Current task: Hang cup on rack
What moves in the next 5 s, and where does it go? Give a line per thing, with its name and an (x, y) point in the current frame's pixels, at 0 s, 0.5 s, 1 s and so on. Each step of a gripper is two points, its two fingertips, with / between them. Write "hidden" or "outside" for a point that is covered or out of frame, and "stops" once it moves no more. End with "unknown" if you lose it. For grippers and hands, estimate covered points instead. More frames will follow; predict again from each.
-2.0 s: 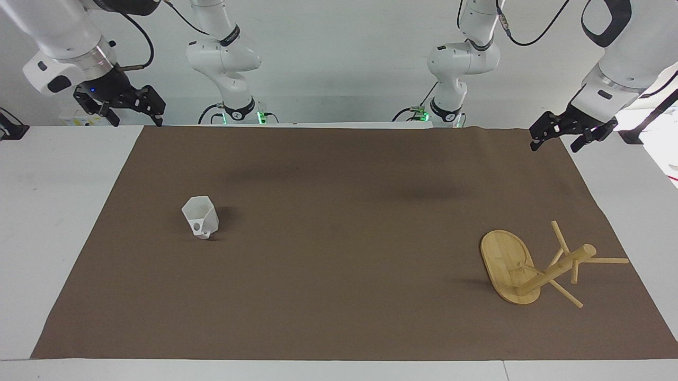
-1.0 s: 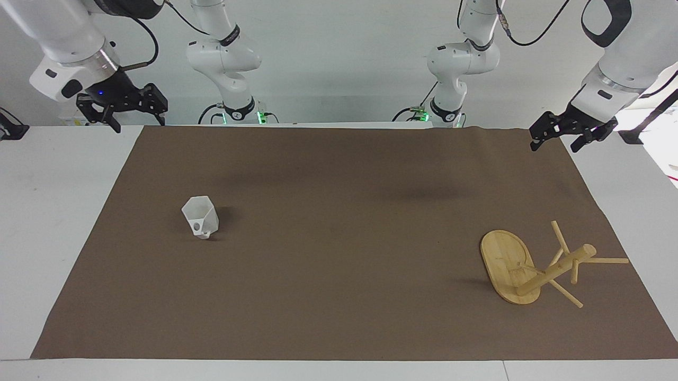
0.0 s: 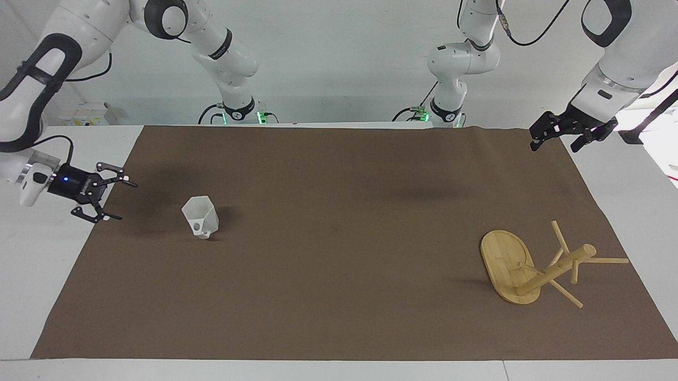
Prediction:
white faceted cup: (200, 217) (200, 217) (200, 217) (200, 217) (201, 217) (204, 217) (225, 220) (322, 224) (366, 211) (381, 203) (385, 201)
robot's left gripper: (536, 147)/(574, 148) (536, 147)/(574, 148) (536, 147)/(573, 148) (536, 147)/(573, 148) (535, 147)/(573, 148) (534, 147)/(572, 148) (535, 147)/(573, 148) (508, 149)/(544, 145) (427, 154)/(459, 146) (400, 181)/(430, 169) (393, 196)/(418, 182)
robot's right gripper: (123, 218)/(137, 189) (159, 230)/(167, 202) (185, 231)/(190, 206) (196, 233)/(200, 208) (206, 232)/(209, 208) (216, 230)/(217, 208) (236, 233)/(236, 212) (328, 241)/(329, 216) (376, 229)/(377, 205) (389, 220)/(389, 196) (392, 217)/(392, 194)

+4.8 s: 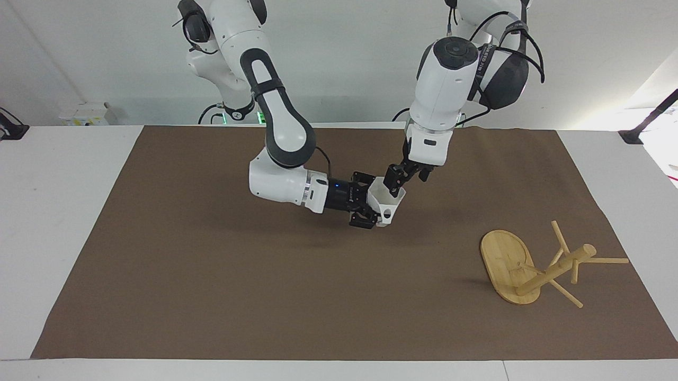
white faceted cup: (386, 200) (384, 202) (381, 204) (379, 208) (376, 230) (413, 256) (448, 256) (471, 254) (491, 257) (503, 262) (516, 268)
robot's left gripper: (395, 194)/(422, 180) (388, 191)/(397, 187) (392, 192)/(394, 191) (389, 194)/(391, 194) (384, 216)/(385, 215) (424, 248)/(425, 247) (453, 240)/(453, 240) (473, 240)/(474, 240) (497, 242)/(497, 242) (506, 246)/(507, 245) (518, 256)/(518, 255)
robot's right gripper: (392, 217)/(392, 194) (392, 218)/(391, 194) (389, 221)/(389, 197) (364, 228)/(365, 198) (266, 239)/(270, 208) (193, 233)/(206, 202) (150, 239)/(175, 210) (116, 175)/(153, 156) (112, 125)/(151, 123) (105, 112)/(145, 114) (112, 114)/(150, 116)

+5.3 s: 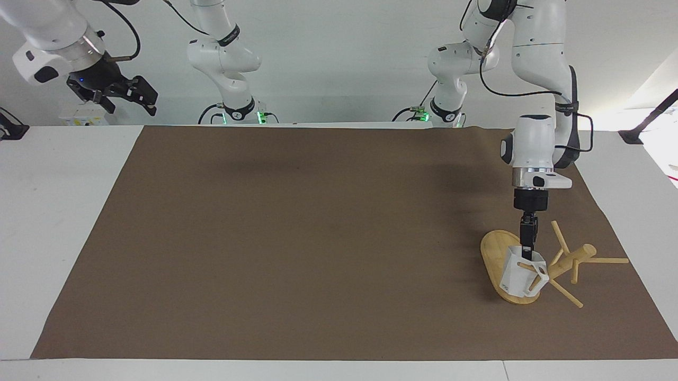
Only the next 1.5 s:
robot's left gripper: (529, 260)/(530, 257) (534, 248)/(539, 235) (552, 216)/(567, 197) (531, 172)/(560, 159)

